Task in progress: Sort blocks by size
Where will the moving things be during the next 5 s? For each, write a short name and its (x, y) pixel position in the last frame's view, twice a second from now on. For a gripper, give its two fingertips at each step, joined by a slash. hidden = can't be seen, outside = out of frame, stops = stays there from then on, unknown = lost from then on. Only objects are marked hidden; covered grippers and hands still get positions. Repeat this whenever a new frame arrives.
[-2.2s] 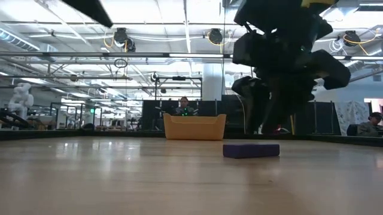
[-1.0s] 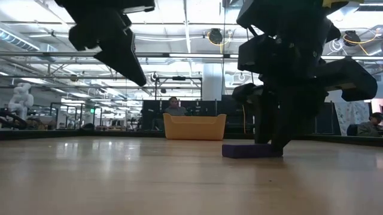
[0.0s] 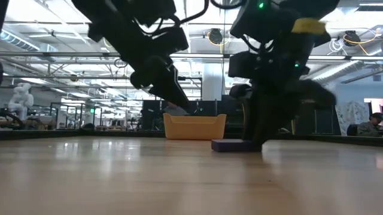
purple rectangular block: (236, 145) (231, 136) (221, 125) (210, 117) (206, 113) (204, 111) (203, 111) (202, 109) (199, 105) (196, 100) (172, 89)
robot's left gripper: (188, 105)/(188, 107) (193, 105)/(193, 106) (199, 91)/(199, 90) (200, 91)/(200, 90) (198, 96)/(198, 97) (200, 105)/(200, 106) (199, 105)/(200, 107) (200, 105)/(200, 107) (199, 106)/(200, 107) (193, 102)/(194, 103) (170, 85)/(172, 85)
robot's right gripper: (256, 148)/(250, 146) (243, 137)/(240, 134) (235, 129)/(234, 128) (216, 117)/(216, 115) (217, 117)/(217, 115) (215, 108)/(215, 107) (213, 107)/(213, 106) (212, 106)/(212, 104) (212, 106)/(211, 104) (218, 100)/(219, 98) (231, 107)/(233, 105)

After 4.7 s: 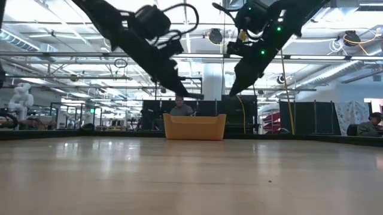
purple rectangular block: (191, 96) (159, 85) (86, 72) hidden hidden hidden hidden hidden hidden hidden hidden
robot's left gripper: (185, 93)/(187, 94) (153, 83)/(155, 83) (81, 71)/(82, 65) outside outside outside outside (81, 22)/(80, 12) (136, 31)/(142, 29) (170, 38)/(177, 36) (164, 26)/(171, 24)
robot's right gripper: (229, 96)/(232, 93) (230, 111)/(231, 110) (226, 108)/(227, 107) (226, 107)/(228, 107) (228, 103)/(229, 104) (229, 97)/(230, 98) (227, 94)/(228, 94) (218, 53)/(218, 57) (220, 21)/(216, 32) (213, 32)/(212, 41) (245, 12)/(241, 20)

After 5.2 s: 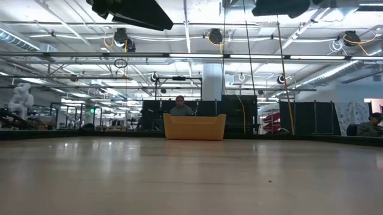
robot's left gripper: (164, 26)/(171, 24) outside (147, 19)/(150, 16) (163, 54)/(164, 53) (154, 37)/(154, 37) (146, 45)/(146, 45) (135, 43)/(135, 43) (121, 39)/(121, 39) (110, 49)/(110, 49) (99, 55)/(98, 54) (93, 54)/(92, 54)
robot's right gripper: (255, 9)/(253, 15) (278, 6)/(274, 11) (300, 14)/(296, 21) (302, 28)/(297, 35) (289, 35)/(285, 42) (280, 42)/(279, 42) (279, 45)/(279, 45) (292, 45)/(292, 45) (301, 46)/(301, 46) (301, 48)/(301, 48) (303, 45)/(303, 45)

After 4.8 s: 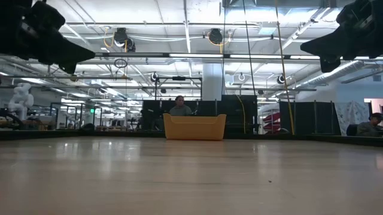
robot's right gripper: (301, 48)/(301, 48) (304, 43)/(304, 43) (302, 44)/(302, 44) (299, 54)/(299, 54) (298, 58)/(298, 58) stops

